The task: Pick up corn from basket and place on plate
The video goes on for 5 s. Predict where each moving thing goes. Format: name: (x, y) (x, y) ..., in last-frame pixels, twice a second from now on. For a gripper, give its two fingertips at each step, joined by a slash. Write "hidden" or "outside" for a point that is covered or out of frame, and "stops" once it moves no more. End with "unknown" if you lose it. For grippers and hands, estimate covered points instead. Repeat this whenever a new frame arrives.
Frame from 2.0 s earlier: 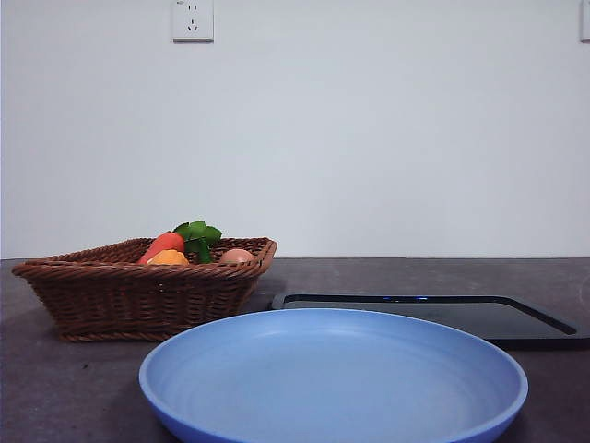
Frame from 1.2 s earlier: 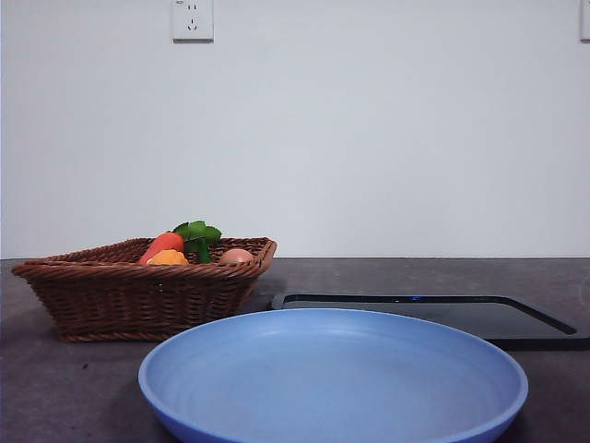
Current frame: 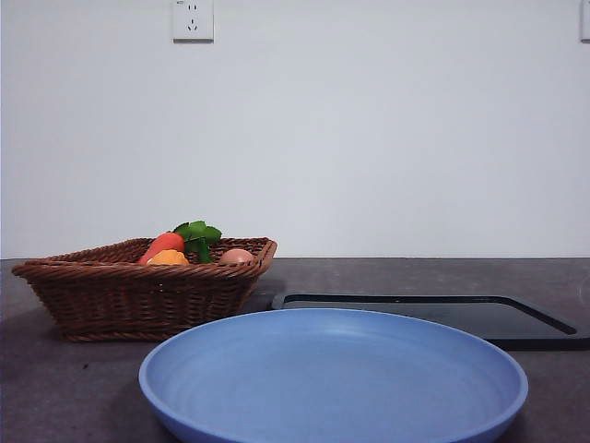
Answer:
blue plate: (334, 383) (334, 383) (334, 383) (334, 383) (349, 388) (400, 203) (435, 106) (446, 93) (429, 113) (366, 206) (346, 218)
orange-yellow corn cob: (167, 269) (167, 269) (167, 269) (167, 269) (167, 269) (167, 269) (167, 269) (167, 269) (158, 248) (206, 108) (299, 161)
left gripper: outside outside outside outside outside (32, 172)/(103, 119) (85, 226)/(157, 197) (117, 286)/(195, 275) (127, 257)/(184, 257) (175, 121)/(238, 114) (261, 172)/(333, 172)
right gripper: outside outside (454, 271)/(512, 309) (443, 345)/(459, 359) (463, 359)/(469, 365) (523, 179)/(530, 188) (563, 85)/(570, 95) (572, 72)/(579, 82) (568, 90)/(574, 100) (479, 191)/(485, 196) (450, 200)/(455, 205)

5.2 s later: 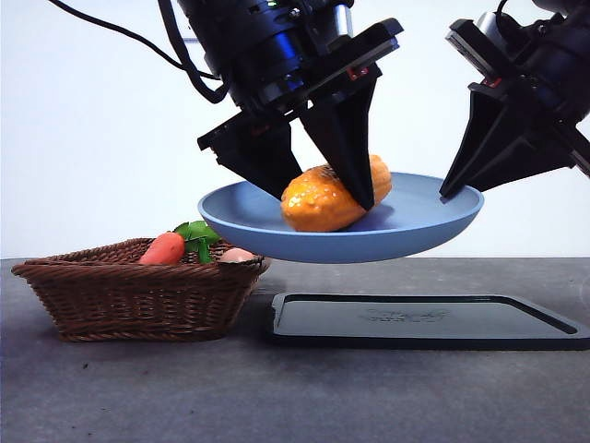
blue plate: (341, 217) (343, 209) (354, 207) (406, 257) (412, 296) stops
orange-yellow corn cob: (336, 194) (359, 191) (384, 194) (427, 252) (431, 291) stops
left gripper: (295, 203)/(369, 208) (307, 157)/(385, 138) (316, 92)/(397, 51) (321, 28)/(405, 0) (318, 30)/(402, 0) (318, 30)/(402, 0) (322, 26)/(376, 0) (333, 17)/(351, 4) outside outside outside
right gripper: (443, 197)/(449, 201) (446, 196)/(452, 201) (456, 201)/(462, 206) (495, 251)/(502, 256) (496, 288)/(506, 296) (493, 269)/(522, 286) (539, 124)/(564, 145) (558, 52)/(572, 65) (550, 46)/(560, 54) (539, 40)/(549, 49) (535, 38)/(545, 46)

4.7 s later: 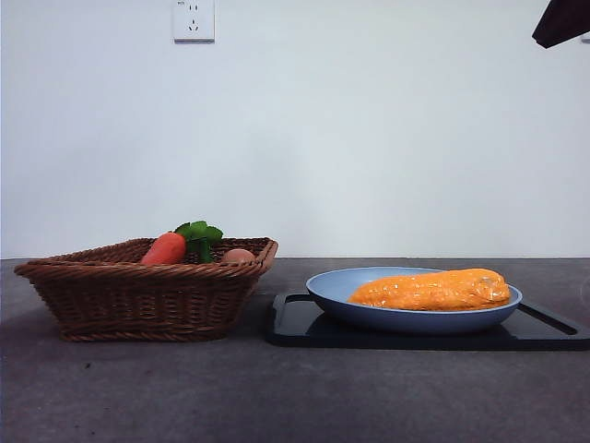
right gripper: (535, 38)/(545, 46) (535, 38)/(545, 46) (535, 38)/(545, 46) (535, 38)/(545, 46) (535, 38)/(545, 46) (535, 38)/(545, 46) (535, 38)/(545, 46) (535, 38)/(545, 46) (551, 25)/(561, 33) outside outside

